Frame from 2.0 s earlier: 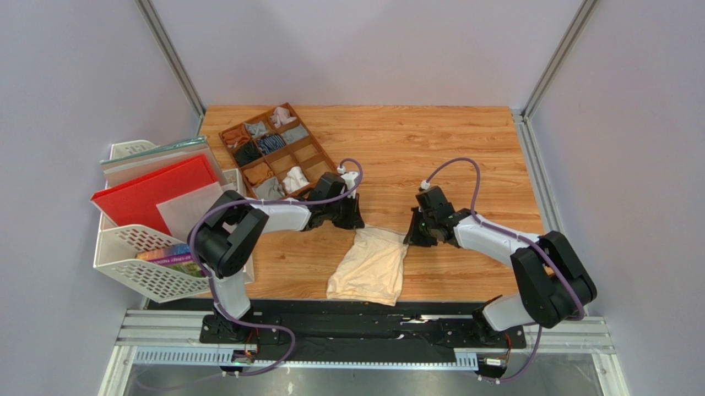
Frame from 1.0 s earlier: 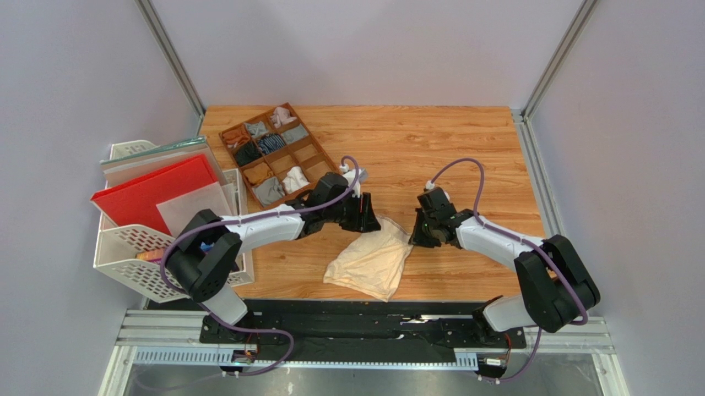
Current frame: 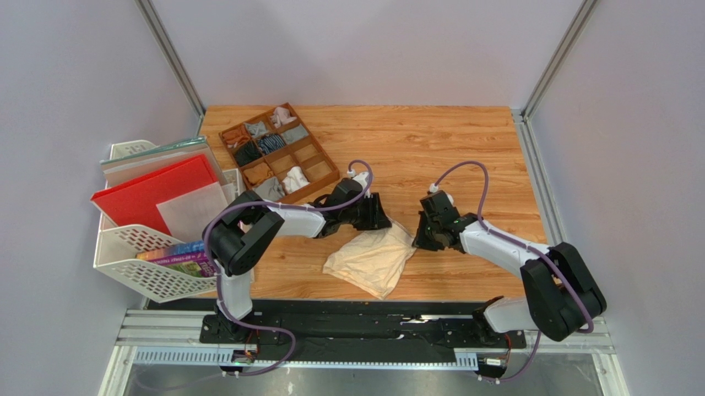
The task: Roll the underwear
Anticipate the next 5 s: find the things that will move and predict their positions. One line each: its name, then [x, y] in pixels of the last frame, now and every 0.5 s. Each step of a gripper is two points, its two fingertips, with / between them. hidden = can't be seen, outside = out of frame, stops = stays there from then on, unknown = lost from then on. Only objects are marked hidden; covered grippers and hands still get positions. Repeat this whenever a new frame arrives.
cream underwear: [373, 257] [377, 256] [378, 255] [378, 255] [378, 253] [380, 250] [379, 254] [385, 250] stops
robot's left gripper: [381, 224]/[390, 224] [384, 221]/[393, 220] [385, 219]/[394, 220] [384, 218]/[393, 219] [381, 215]/[393, 217] [374, 195]/[388, 196] [369, 241]/[382, 240] [381, 230]/[393, 231] [380, 222]/[391, 225] [376, 222]/[388, 225] [377, 260]/[389, 264]
robot's right gripper: [416, 245]/[416, 245] [420, 250]/[424, 251] [416, 234]/[424, 235] [394, 226]/[399, 226] [396, 227]/[400, 228] [397, 227]/[400, 228] [396, 235]/[399, 236] [407, 240]/[413, 241] [405, 220]/[409, 220] stops

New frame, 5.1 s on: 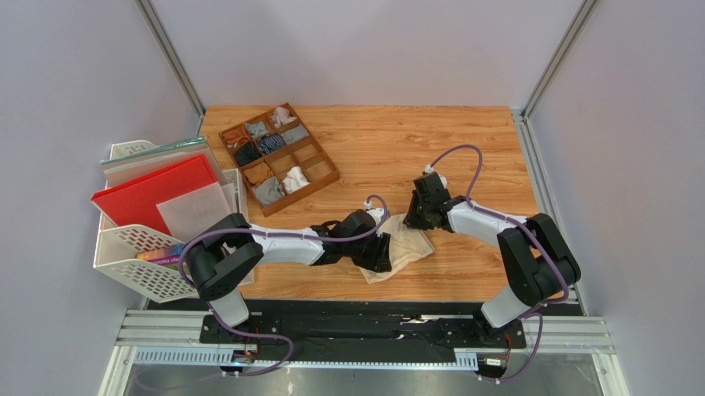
robot's left gripper: [379, 265]/[391, 269] [381, 272]/[386, 275] [385, 282]/[385, 282] [385, 285]/[387, 286] [382, 277]/[391, 286] [381, 281]/[388, 290] [384, 284]/[385, 285] [385, 284]/[385, 284] [388, 287]/[388, 287] stops
robot's right gripper: [406, 222]/[409, 223] [405, 221]/[408, 222] [405, 221]/[408, 222] [405, 221]/[408, 222] [405, 221]/[408, 222] [405, 221]/[408, 222] [406, 220]/[408, 221] [417, 221]/[428, 224] [434, 251]/[444, 256] stops

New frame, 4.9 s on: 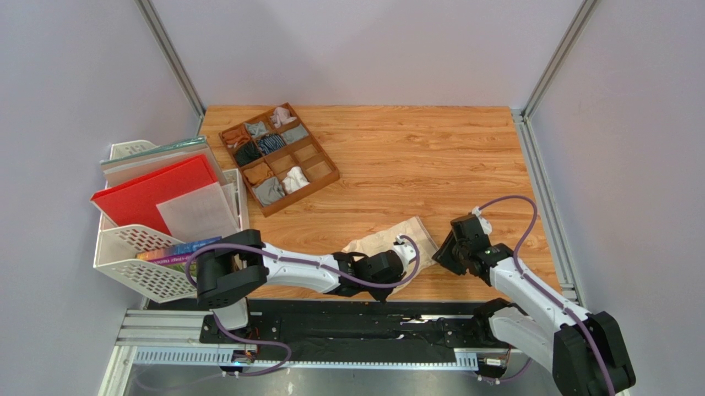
robot's left gripper: [391, 292]/[391, 292] [392, 294]/[392, 294] [391, 297]/[391, 297] [380, 283]/[392, 294] [389, 226]/[404, 234] [411, 235]/[423, 243] [414, 232]/[426, 238] [401, 226]/[413, 235] [395, 217]/[409, 228] [393, 221]/[406, 233] [397, 227]/[397, 227]
robot's right gripper: [434, 258]/[442, 263] [428, 248]/[436, 253] [425, 244]/[429, 246] [432, 251]/[432, 251] stops

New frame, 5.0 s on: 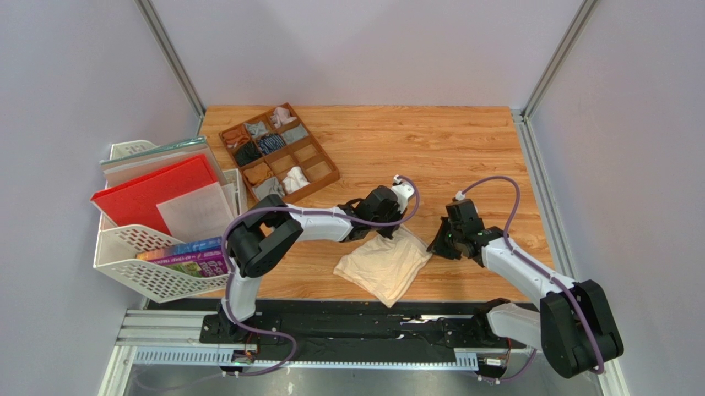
robot's left gripper: [397, 227]/[397, 227] [398, 224]/[398, 224] [381, 212]/[392, 217] [392, 220]/[403, 225] [399, 228]/[409, 231] [401, 228]/[411, 232] [397, 234]/[410, 238] [385, 231]/[395, 234] [387, 238]/[394, 240] [388, 240]/[395, 243] [375, 237]/[386, 242]
robot's right gripper: [430, 250]/[431, 250] [430, 242]/[430, 242] [427, 234]/[427, 234] [427, 233]/[427, 233] [423, 231]/[423, 231] [416, 220]/[416, 220] [416, 222]/[416, 222] [412, 217]/[412, 217] [402, 215]/[402, 215] [393, 219]/[393, 219] [391, 218]/[391, 218]

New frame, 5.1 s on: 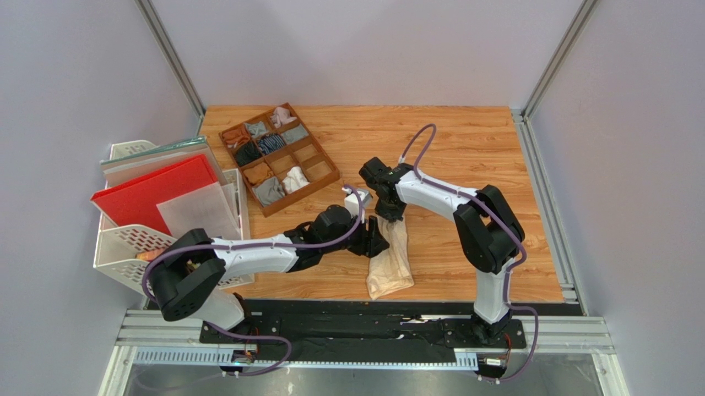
cream underwear: [390, 259] [390, 259] [390, 259] [390, 258] [390, 257] [391, 256] [390, 256] [389, 254] [387, 253] [380, 247] [376, 241]
robot's left gripper: [376, 239]/[389, 245] [380, 258]/[393, 260] [381, 269]/[397, 268] [391, 266]/[402, 264] [388, 272]/[401, 271] [396, 272]/[397, 272] [393, 269]/[393, 269] [381, 272]/[381, 272] [376, 273]/[376, 273] [369, 267]/[369, 267] [363, 261]/[363, 261]
robot's right gripper: [391, 218]/[391, 218] [391, 219]/[392, 219] [390, 220]/[390, 220] [391, 219]/[391, 219] [391, 218]/[391, 218] [391, 218]/[392, 218] [399, 218]/[399, 218] [405, 218]/[405, 218] [407, 216]/[407, 216] [405, 208]/[405, 208] [400, 203]/[400, 203]

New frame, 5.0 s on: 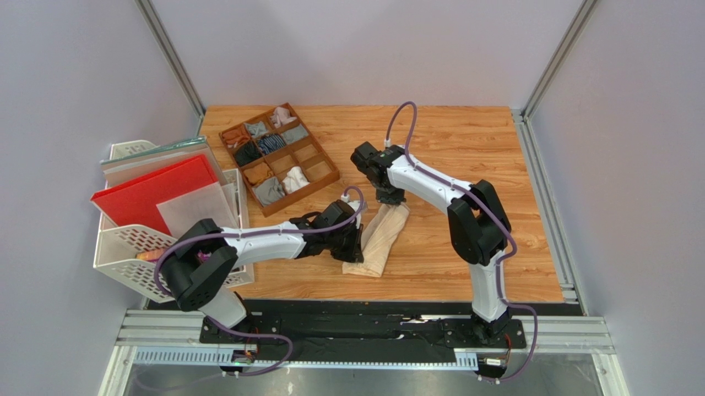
robot's left gripper: [363, 260]/[363, 260] [361, 258]/[361, 258] [361, 256]/[361, 256] [359, 253]/[359, 253] [357, 252]/[357, 252] [358, 252]/[358, 252] [354, 244]/[354, 244] [346, 241]/[346, 241] [348, 251]/[348, 251] [352, 254]/[352, 254] [353, 255]/[353, 255]
robot's right gripper: [399, 202]/[399, 202] [383, 196]/[401, 197] [395, 212]/[419, 219] [404, 215]/[418, 221] [398, 214]/[411, 220] [396, 215]/[398, 216] [398, 214]/[398, 215] [399, 214]/[399, 214] [394, 202]/[403, 206] [380, 205]/[386, 206] [375, 203]/[384, 205]

